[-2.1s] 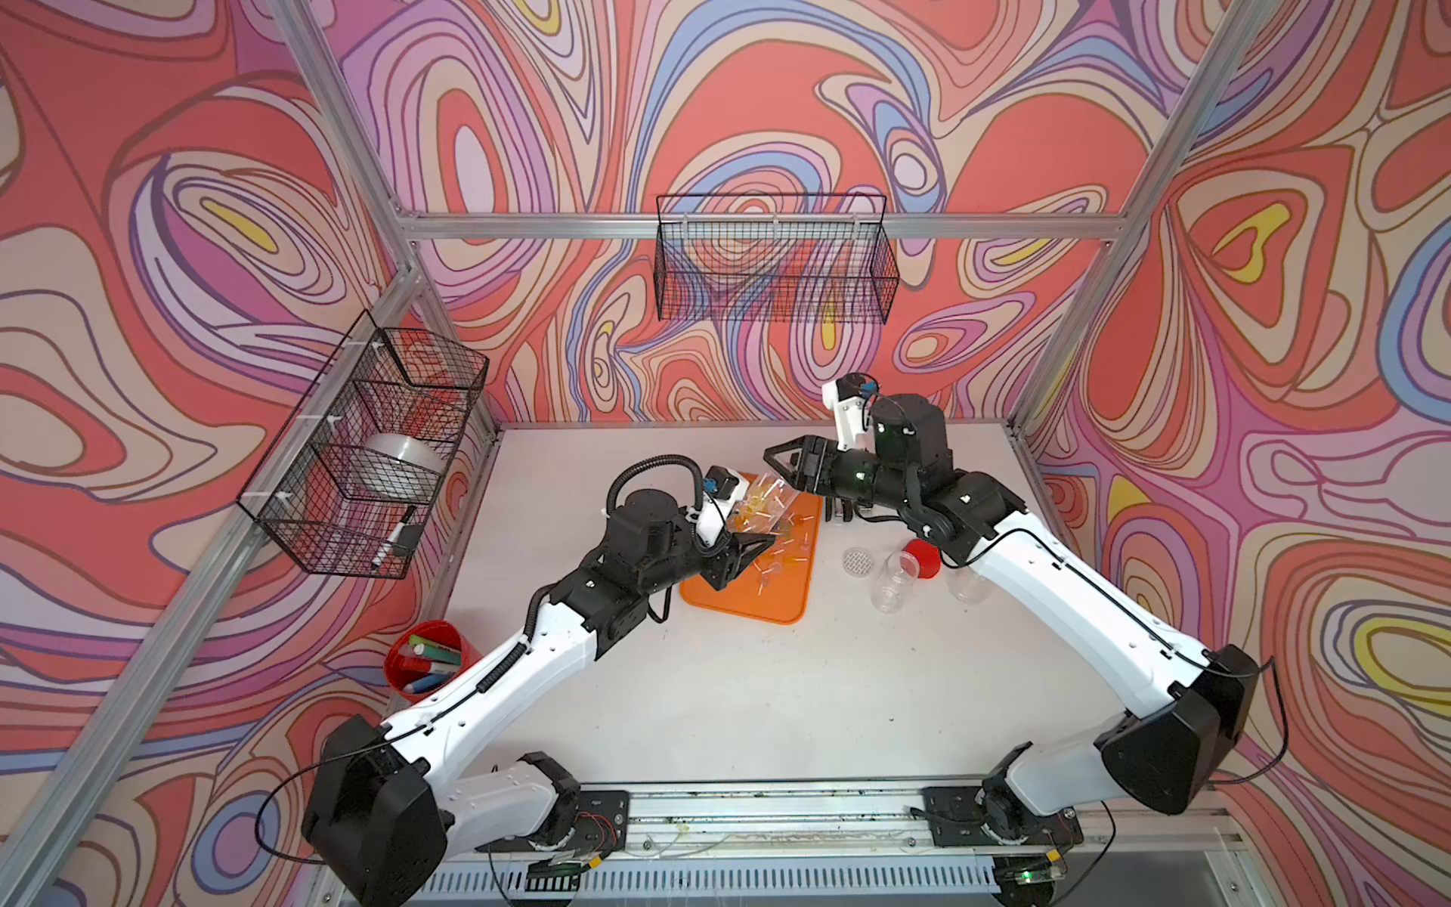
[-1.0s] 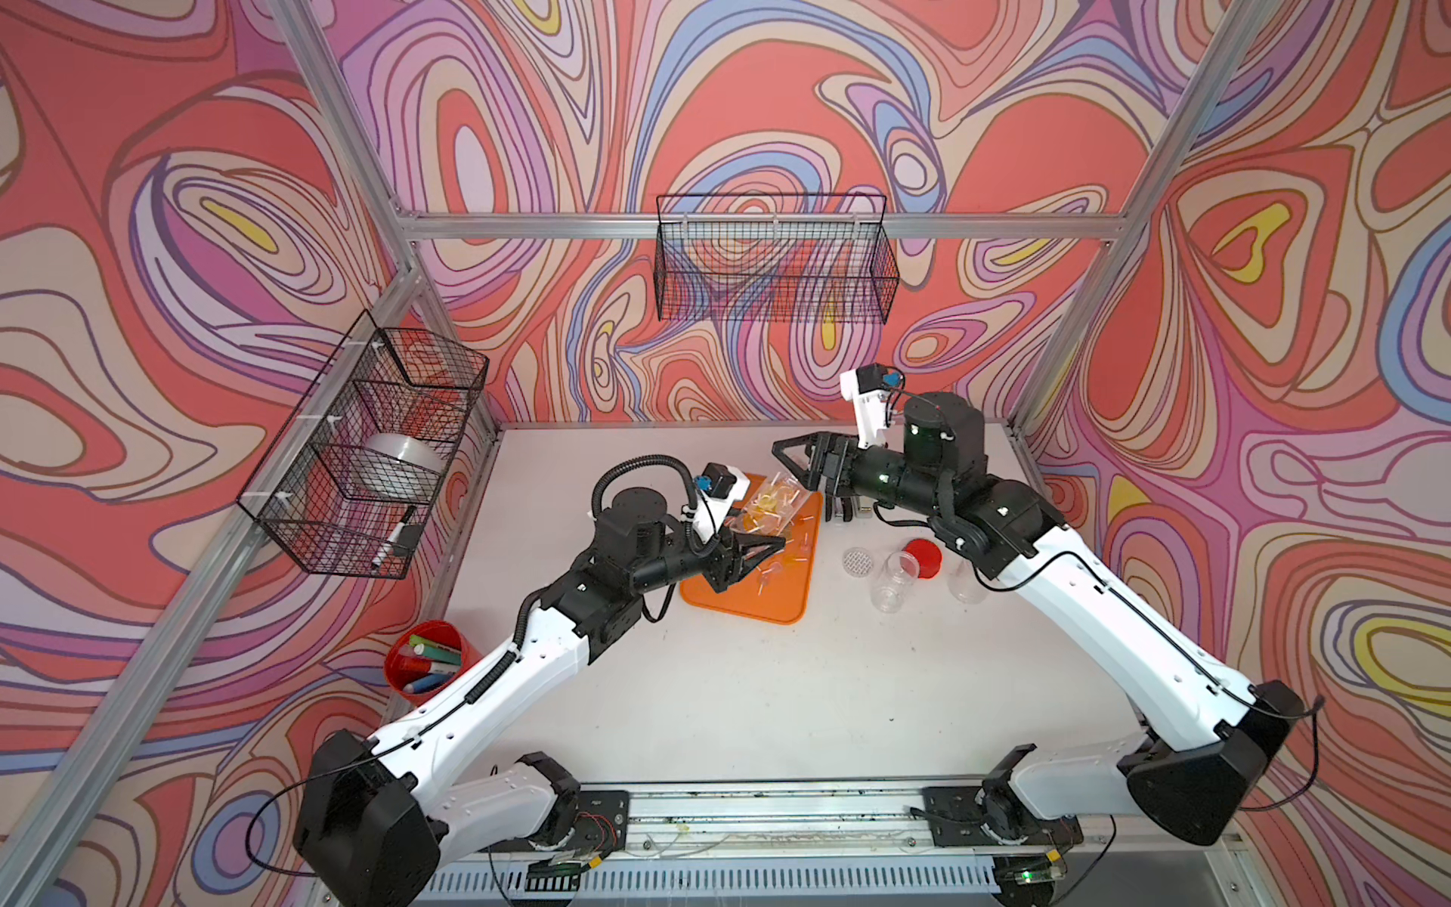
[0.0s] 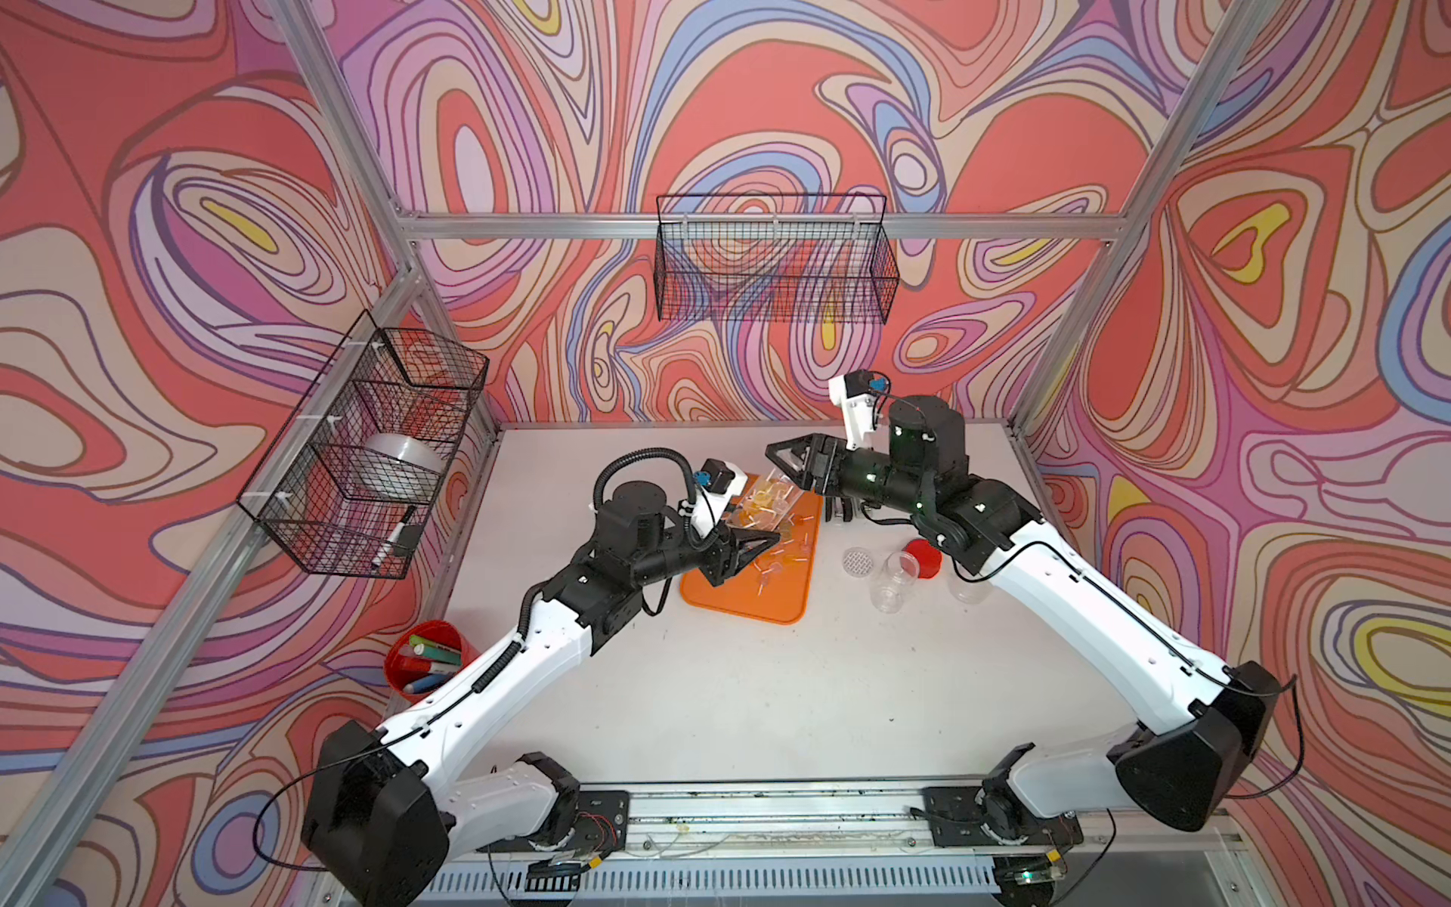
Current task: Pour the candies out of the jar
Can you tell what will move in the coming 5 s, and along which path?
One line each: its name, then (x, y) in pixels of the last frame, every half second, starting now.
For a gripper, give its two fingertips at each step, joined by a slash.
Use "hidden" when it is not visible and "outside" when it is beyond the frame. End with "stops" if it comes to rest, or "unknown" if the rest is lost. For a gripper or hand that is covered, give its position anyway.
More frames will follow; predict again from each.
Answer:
robot's right gripper: (768, 451)/(789, 454) (769, 462)/(783, 451) (774, 442)/(814, 450) (778, 442)/(805, 452) (774, 449)/(798, 457) (773, 457)/(788, 449) (776, 453)/(807, 447) (780, 437)/(820, 452) (776, 445)/(807, 460) (769, 450)/(796, 463) (764, 454)/(780, 455)

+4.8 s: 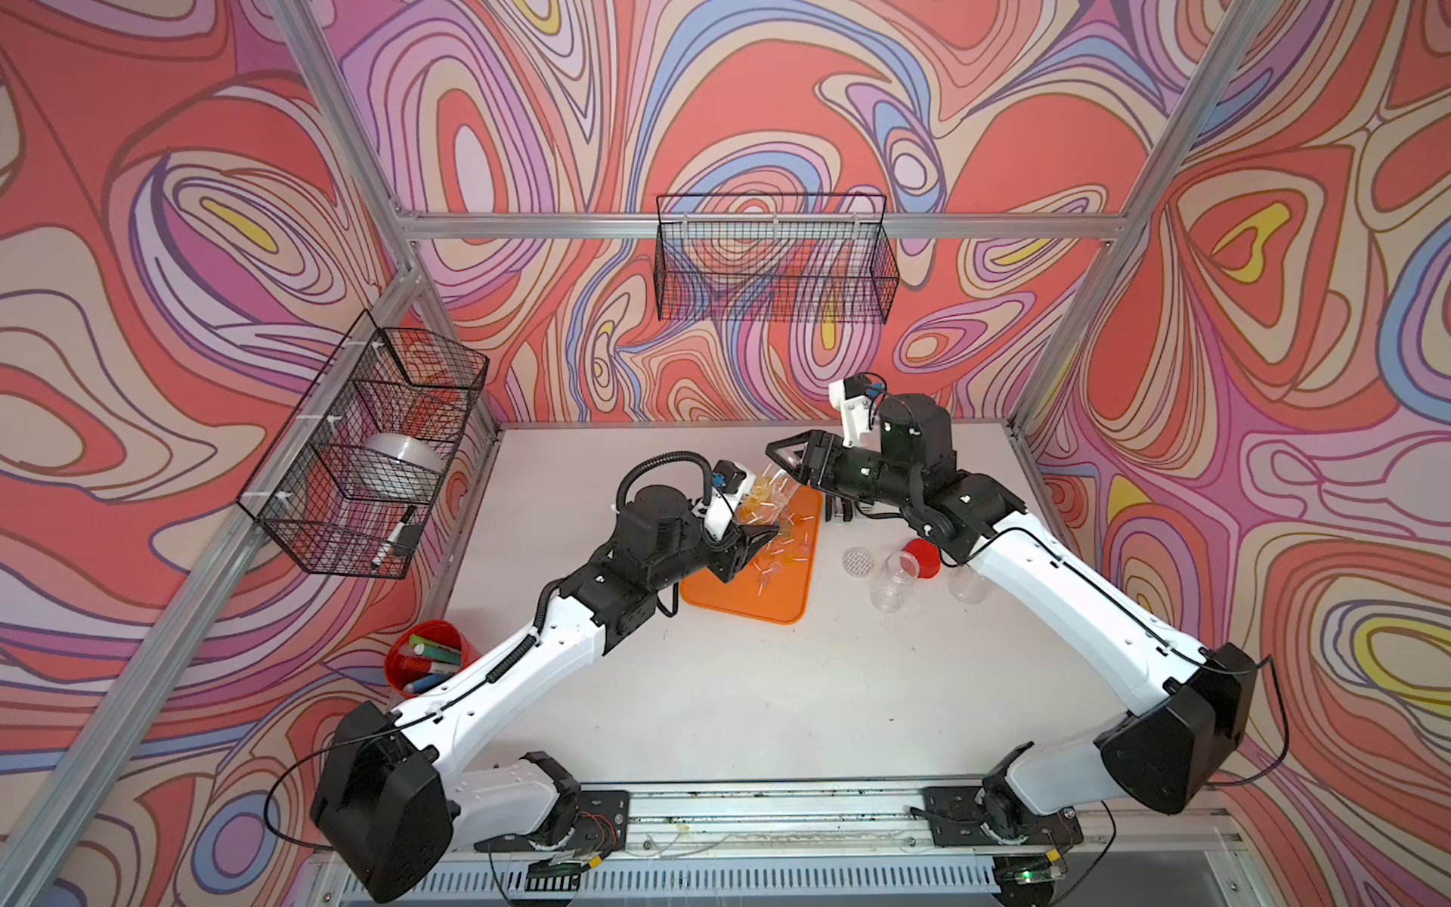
robot's right gripper: (768, 450)/(788, 458) (769, 461)/(781, 452) (765, 455)/(797, 449) (767, 432)/(808, 444) (767, 445)/(802, 457) (771, 450)/(795, 455) (779, 458)/(794, 448) (768, 453)/(799, 444) (784, 427)/(823, 436) (776, 441)/(806, 451) (774, 444)/(801, 452)

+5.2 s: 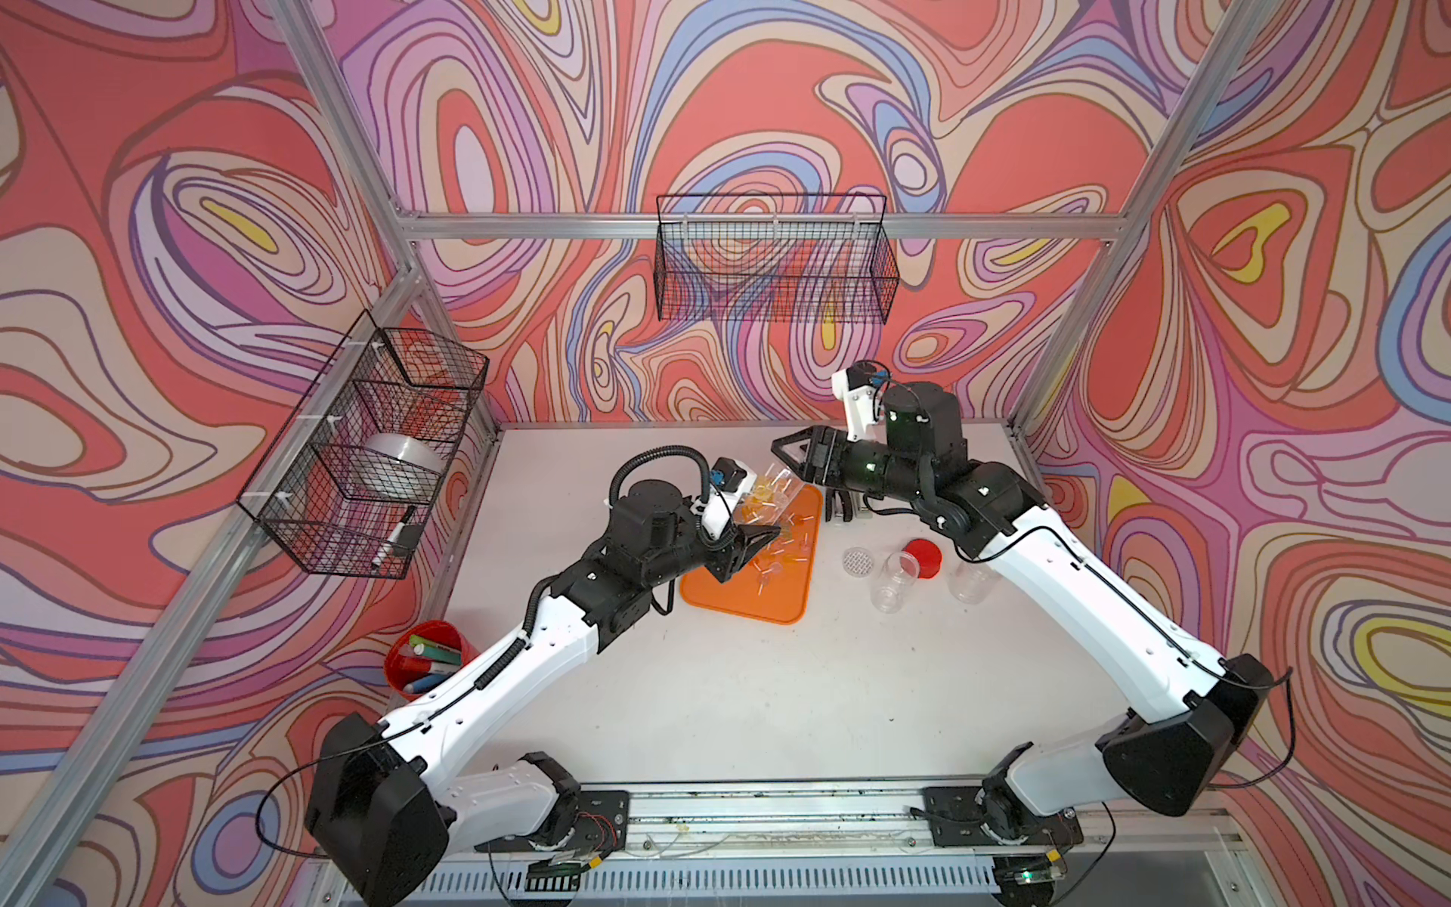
clear plastic jar: (769, 494) (772, 498) (777, 496) (775, 496) (775, 500) (775, 499) (759, 499) (738, 499) (730, 500) stops
clear jar lid: (789, 467) (793, 473) (799, 471) (797, 471) (796, 475) (798, 474) (811, 518) (828, 574) (837, 607) (842, 624) (843, 630)
lollipop candies: (757, 510) (760, 514) (763, 512) (762, 511) (762, 514) (762, 515) (748, 516) (730, 518) stops
robot's left gripper: (751, 507)/(771, 526) (761, 510)/(776, 531) (760, 505)/(775, 526) (762, 506)/(778, 527) (765, 508)/(781, 529) (759, 513)/(776, 531) (749, 519)/(767, 537) (718, 528)/(739, 542) stops
robot's right gripper: (774, 446)/(797, 452) (780, 455)/(796, 450) (788, 446)/(800, 448) (776, 447)/(795, 444) (777, 453)/(799, 443) (779, 457)/(798, 446) (796, 441)/(814, 434) (814, 540)/(831, 537) (819, 620)/(837, 620) (833, 647)/(857, 646) (822, 640)/(861, 637)

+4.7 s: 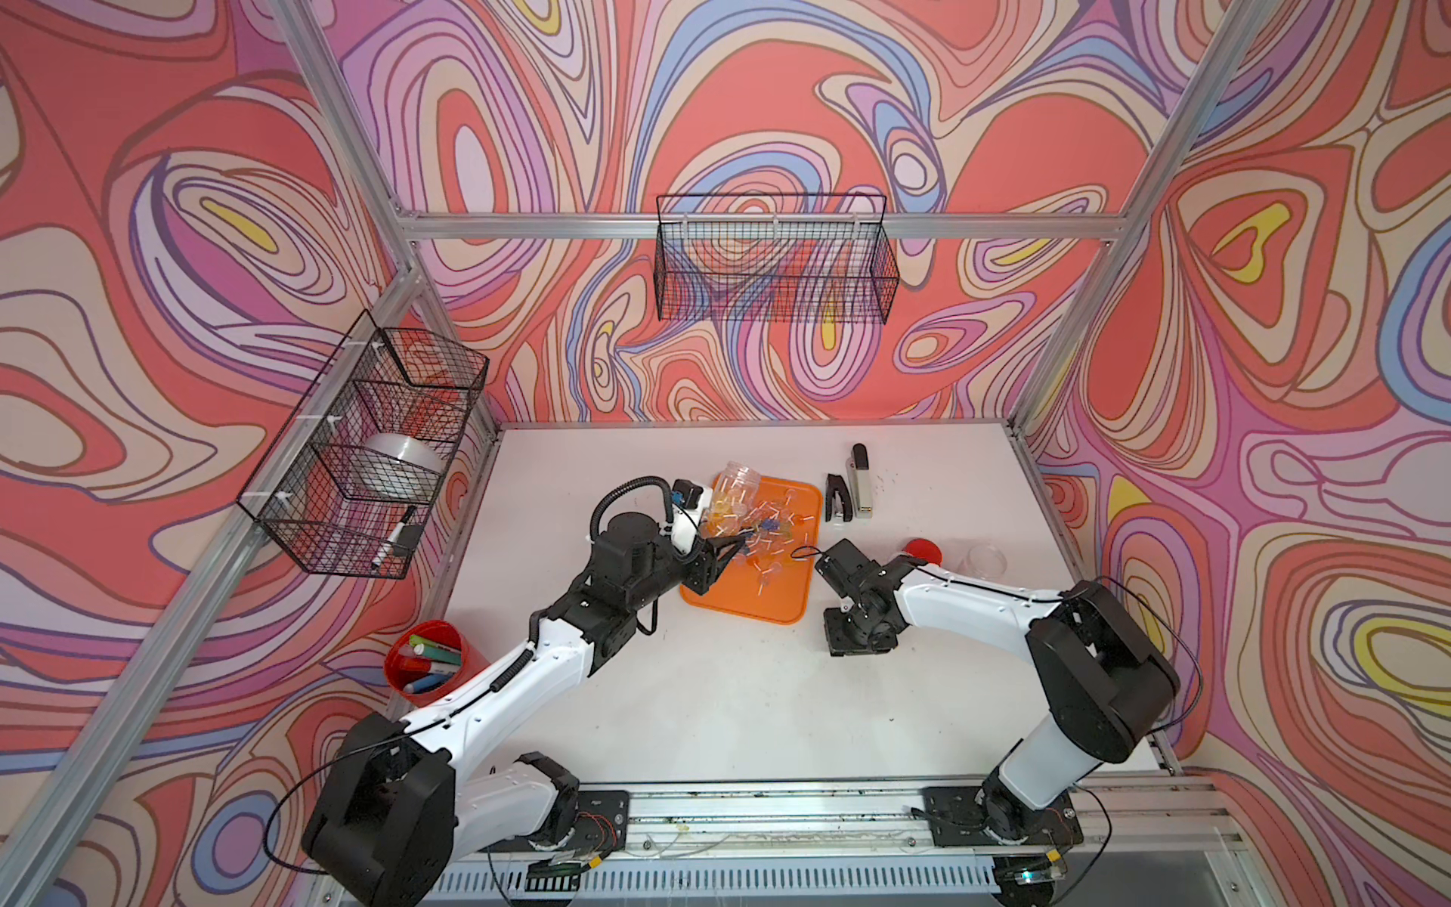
clear plastic jar: (730, 503) (737, 515) (744, 526) (750, 537) (748, 551) (734, 560) (730, 564) (725, 568) (722, 573) (720, 570) (726, 556)
lollipop candies: (723, 522) (729, 530) (734, 538) (739, 546) (739, 556) (732, 562) (734, 569) (736, 575) (745, 581) stops
robot's left gripper: (714, 524)/(736, 537) (714, 523)/(735, 536) (712, 528)/(733, 542) (714, 558)/(730, 577) (714, 556)/(722, 580) (708, 545)/(708, 571) (710, 530)/(705, 555) (705, 532)/(695, 555) (692, 540)/(679, 561) (688, 528)/(673, 548) (702, 518)/(689, 539)
robot's right gripper: (831, 648)/(859, 647) (817, 625)/(860, 620) (804, 522)/(863, 518) (825, 517)/(885, 519) (842, 510)/(903, 517) stops

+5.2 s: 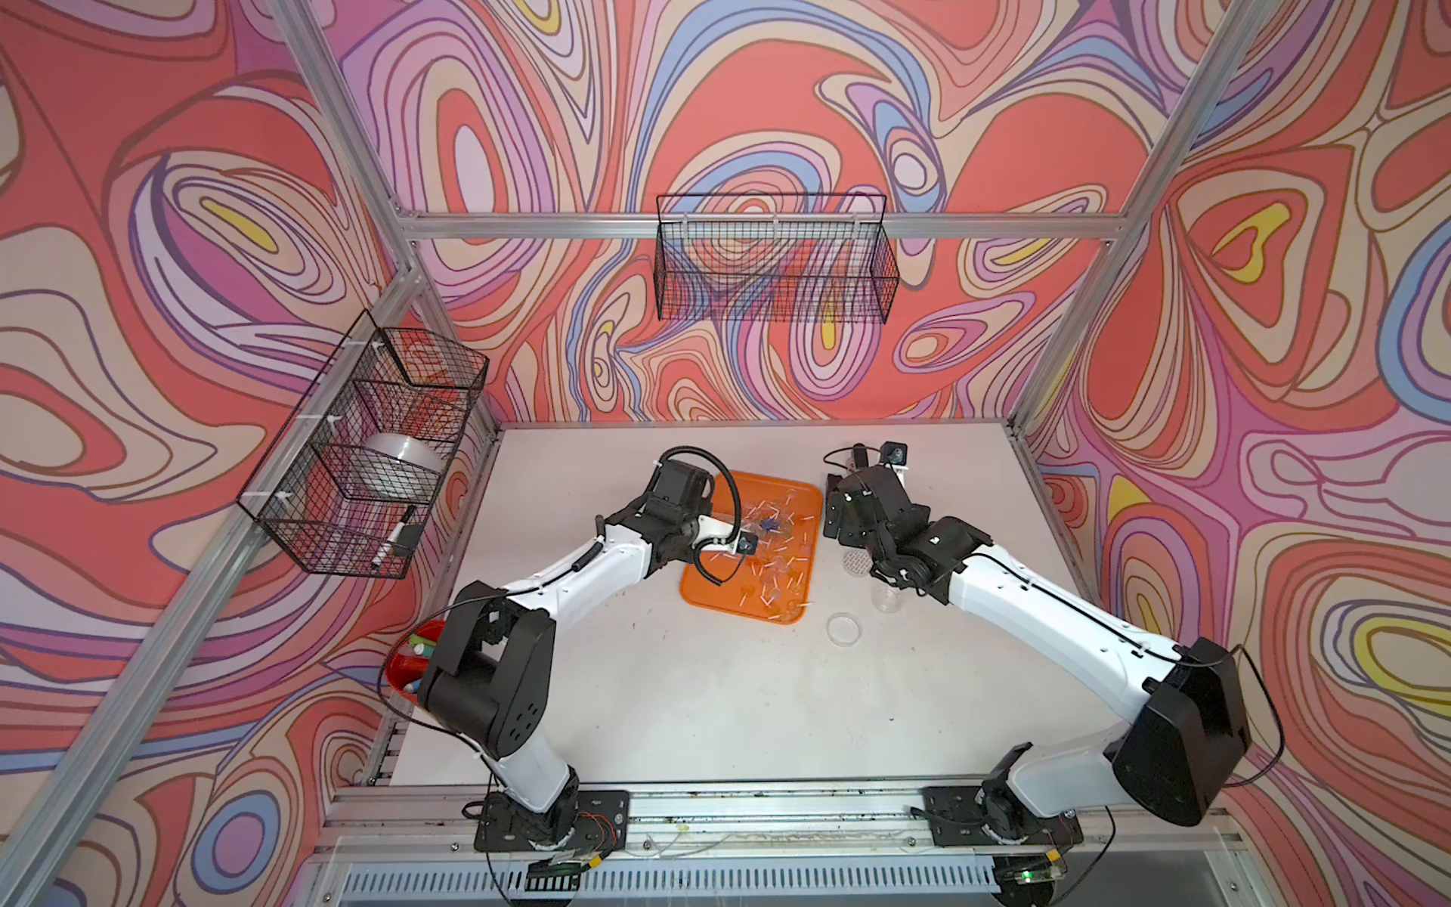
clear plastic jar: (728, 546) (732, 528) (728, 528) (710, 553) (711, 559) (719, 543) (731, 492) (745, 496) (760, 512) (764, 516) (772, 525)
robot's left gripper: (700, 508)/(694, 532) (699, 516)/(709, 539) (695, 516)/(702, 540) (684, 525)/(679, 549) (684, 520)/(670, 540) (685, 507)/(676, 529) (694, 464)/(707, 487) (721, 492)/(738, 513) (742, 510)/(757, 534) (741, 509)/(756, 532) (734, 500)/(762, 542)
robot's right gripper: (838, 504)/(898, 513) (838, 503)/(898, 513) (838, 503)/(898, 513) (837, 503)/(897, 512) (837, 503)/(897, 513) (835, 503)/(896, 509) (821, 502)/(876, 495) (787, 482)/(822, 472) (765, 478)/(782, 476) stops

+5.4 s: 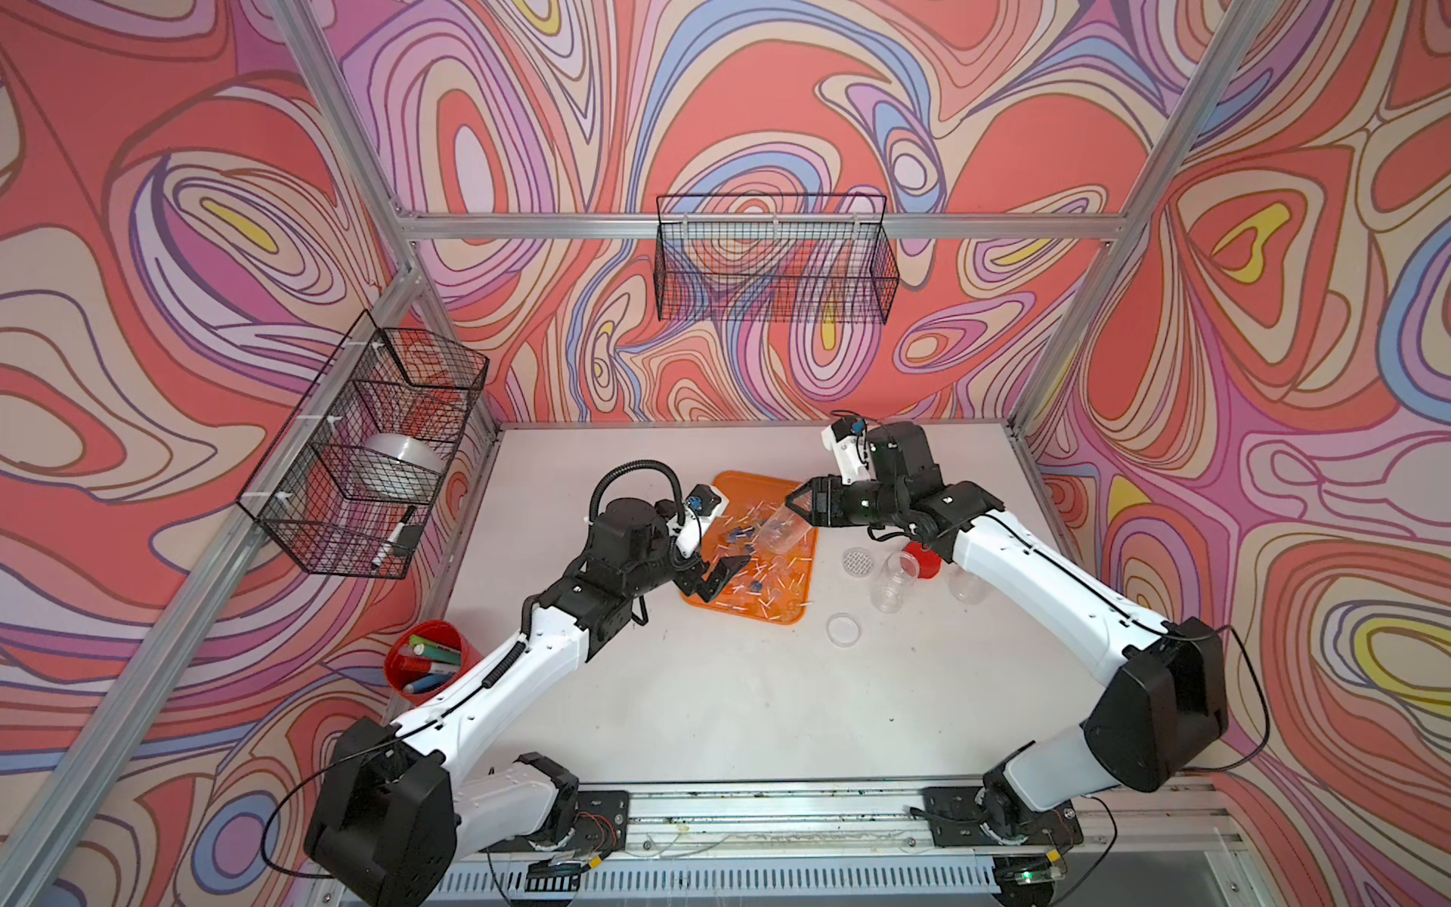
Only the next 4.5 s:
clear plastic jar: (778, 533) (813, 560) (837, 578) stops
robot's left gripper: (701, 512)/(743, 555) (648, 501)/(700, 516) (642, 495)/(696, 507) (642, 495)/(696, 507) (642, 495)/(696, 507) (631, 501)/(686, 512) (587, 526)/(646, 526) (552, 549)/(611, 542) (559, 545)/(616, 546) (556, 561)/(611, 561)
robot's right gripper: (788, 501)/(813, 501) (825, 554)/(855, 552) (827, 568)/(857, 565) (826, 566)/(856, 564) (820, 567)/(861, 565) (850, 506)/(908, 509) (933, 518)/(990, 533) (926, 513)/(979, 524) (929, 504)/(982, 514) (928, 503)/(982, 512)

